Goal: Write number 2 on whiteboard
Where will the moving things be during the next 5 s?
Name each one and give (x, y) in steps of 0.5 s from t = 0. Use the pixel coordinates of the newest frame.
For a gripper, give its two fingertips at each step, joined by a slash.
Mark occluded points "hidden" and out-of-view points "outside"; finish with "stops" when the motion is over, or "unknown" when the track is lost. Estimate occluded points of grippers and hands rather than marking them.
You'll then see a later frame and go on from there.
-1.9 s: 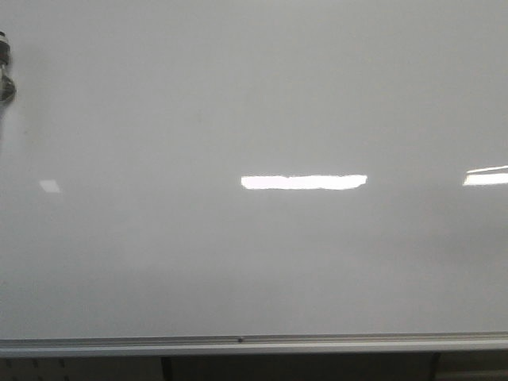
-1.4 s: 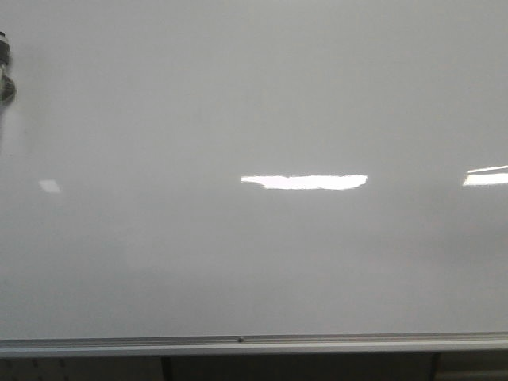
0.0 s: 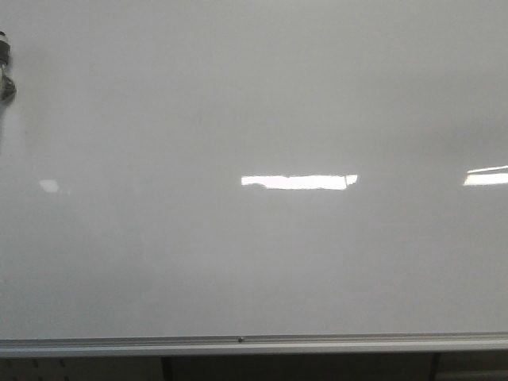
whiteboard marker with taped magnet: (2, 83) (2, 83) (2, 83) (2, 83) (2, 83) (2, 83) (2, 83) (2, 83) (1, 80) hidden (5, 2)
left gripper: outside outside outside outside outside outside outside (15, 76)/(12, 117) (18, 80)/(1, 118) outside outside

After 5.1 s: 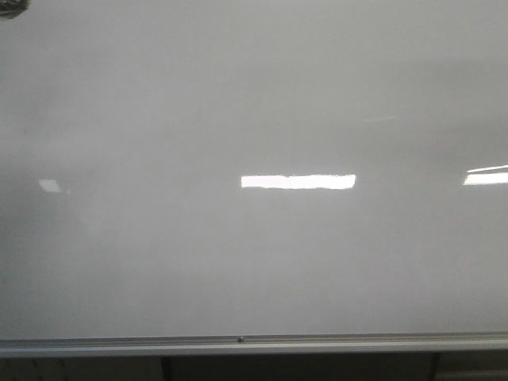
whiteboard marker with taped magnet: (5, 2) (80, 17) (97, 17) (86, 19) (87, 19) (88, 20) (97, 20) (300, 9) (472, 2) hidden hidden
left gripper: outside (77, 58)/(89, 43) (86, 63)/(102, 45) (73, 72)/(89, 55) (75, 71)/(91, 54) (76, 71)/(92, 54) (76, 73)/(93, 56) outside outside outside outside

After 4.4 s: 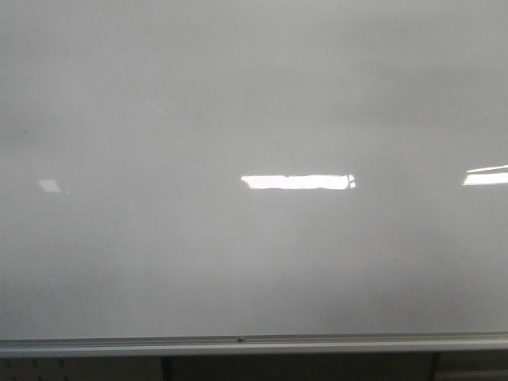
whiteboard marker with taped magnet: hidden hidden hidden (418, 36) (432, 80) (439, 59) (435, 39) (424, 35) (416, 33) (414, 32) (413, 30)
right gripper: outside outside outside (430, 47)/(419, 22) (446, 99)/(436, 64) (460, 85)/(459, 57) outside outside outside outside outside

